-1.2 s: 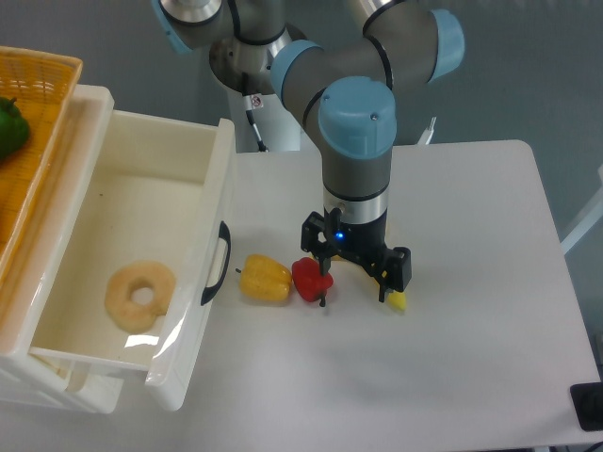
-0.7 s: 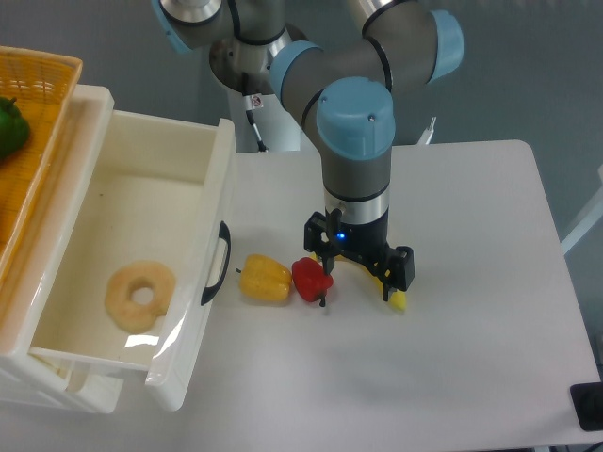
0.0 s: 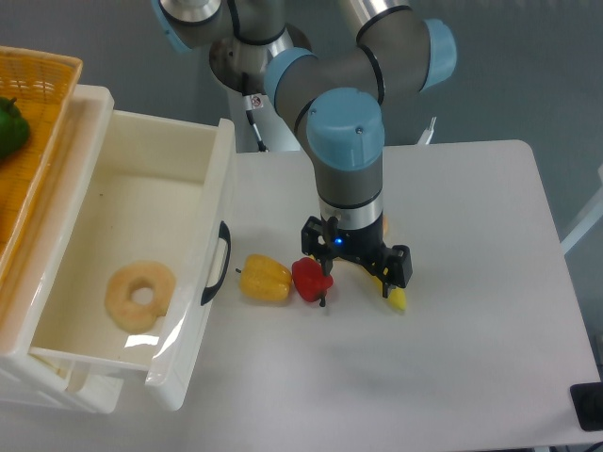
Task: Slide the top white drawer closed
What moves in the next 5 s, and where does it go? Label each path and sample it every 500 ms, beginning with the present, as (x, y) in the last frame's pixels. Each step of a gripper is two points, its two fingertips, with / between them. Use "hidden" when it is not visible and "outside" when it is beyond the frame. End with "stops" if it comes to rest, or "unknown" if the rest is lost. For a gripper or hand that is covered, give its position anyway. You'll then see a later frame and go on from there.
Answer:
white drawer with black handle: (135, 256) (135, 256) (135, 256) (135, 256) (135, 256) (135, 256) (135, 256) (134, 256) (128, 256) (118, 254) (107, 251)
tan ring doughnut: (140, 296) (140, 296) (140, 296) (140, 296) (140, 296) (140, 296) (140, 296) (140, 296) (134, 296) (123, 294) (111, 291)
gripper: (384, 293)/(329, 271) (381, 290)/(324, 275) (379, 290)/(322, 277) (357, 297)/(300, 291) (334, 307)/(277, 301) (317, 310)/(262, 303) (304, 306)/(250, 298) (297, 305)/(243, 297) (290, 305)/(236, 296) (278, 304)/(224, 293) (268, 301)/(214, 289)

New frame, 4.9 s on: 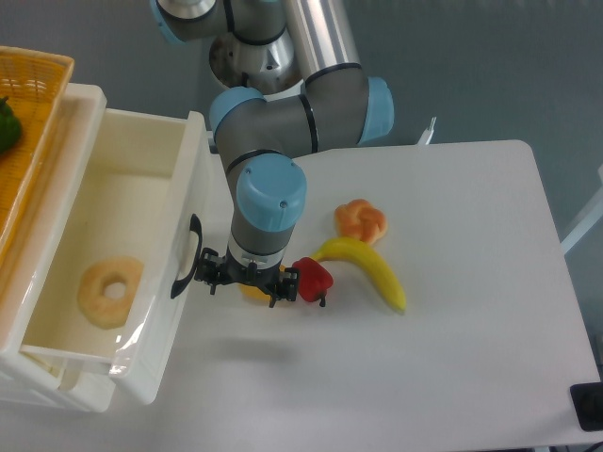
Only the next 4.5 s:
white drawer with black handle: (108, 251) (97, 249) (85, 247) (66, 244) (51, 242) (41, 240) stops
tan ring doughnut: (112, 291) (101, 289) (89, 288) (75, 285) hidden hidden hidden hidden hidden hidden
gripper: (269, 302)/(214, 290) (261, 300)/(207, 287) (245, 298)/(191, 284) (219, 297)/(166, 279) (202, 296)/(148, 276) (188, 295)/(136, 274) (189, 297)/(137, 276) (240, 309)/(185, 288) (322, 302)/(273, 273) (416, 271)/(370, 238)

